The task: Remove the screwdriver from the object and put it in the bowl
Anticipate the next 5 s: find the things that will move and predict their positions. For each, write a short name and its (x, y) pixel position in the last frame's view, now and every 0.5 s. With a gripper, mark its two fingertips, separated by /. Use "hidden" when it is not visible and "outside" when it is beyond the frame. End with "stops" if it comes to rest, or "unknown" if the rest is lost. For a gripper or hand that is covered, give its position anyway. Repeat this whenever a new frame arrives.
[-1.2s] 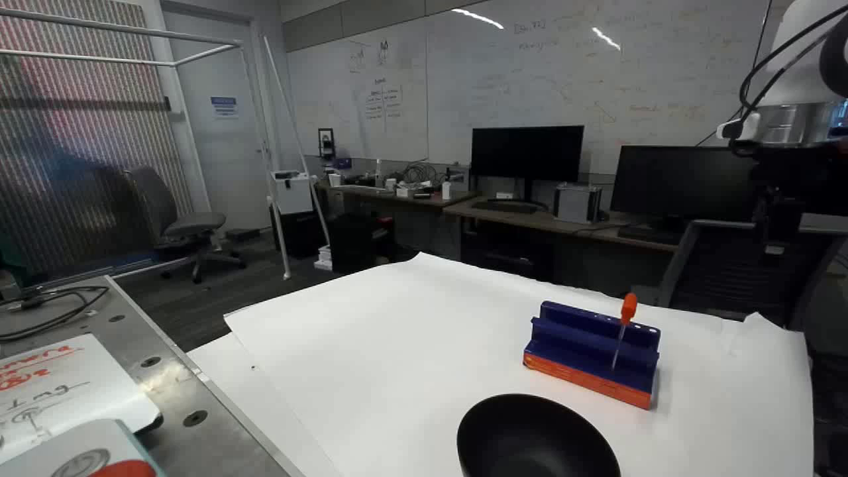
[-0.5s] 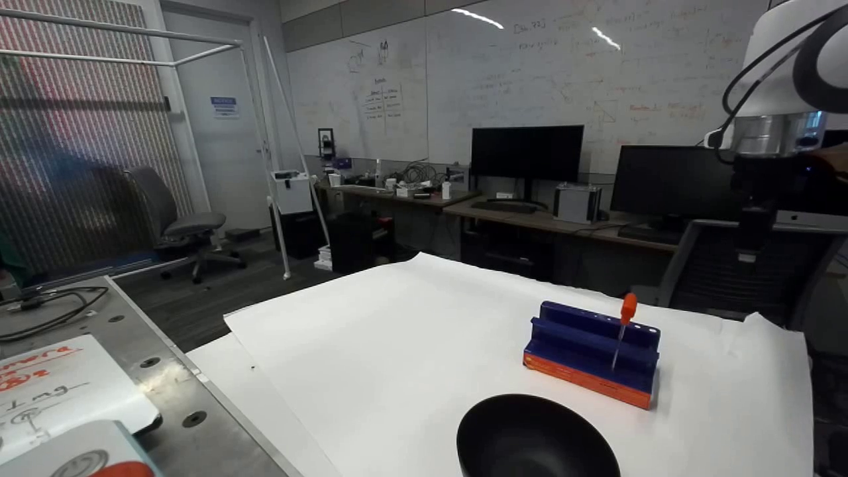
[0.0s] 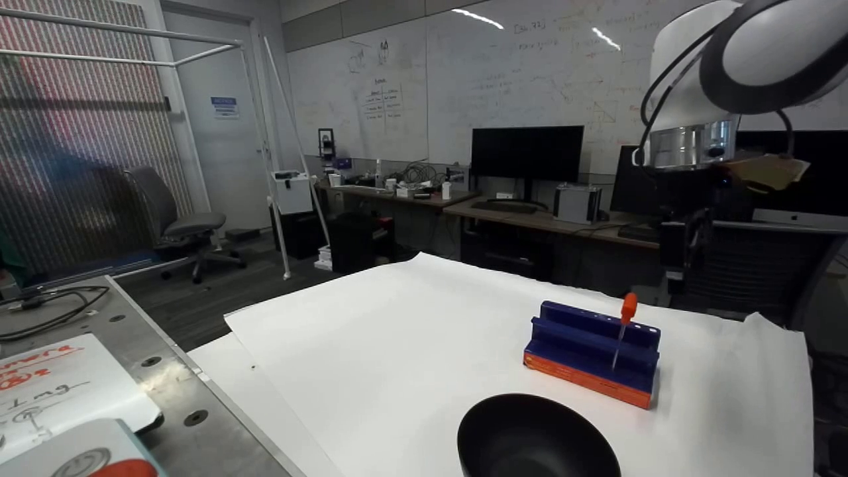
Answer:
orange T-handle screwdriver: (624, 323) (624, 323) (624, 323) (624, 323) (628, 320) (636, 297) (645, 272) (651, 259) (631, 301) (584, 366) (559, 408)
blue and orange tool holder: (592, 352) (592, 352) (592, 352) (592, 352) (597, 351) (601, 352) (606, 352) stops
gripper: (694, 277)/(678, 296) (669, 287)/(644, 302) (650, 300)/(615, 315) (650, 310)/(615, 326) (639, 320)/(628, 326) (639, 320)/(631, 324) (659, 290)/(653, 296) (669, 245)/(667, 251) (658, 299)/(658, 301) (603, 369)/(602, 373) (582, 426)/(581, 432)

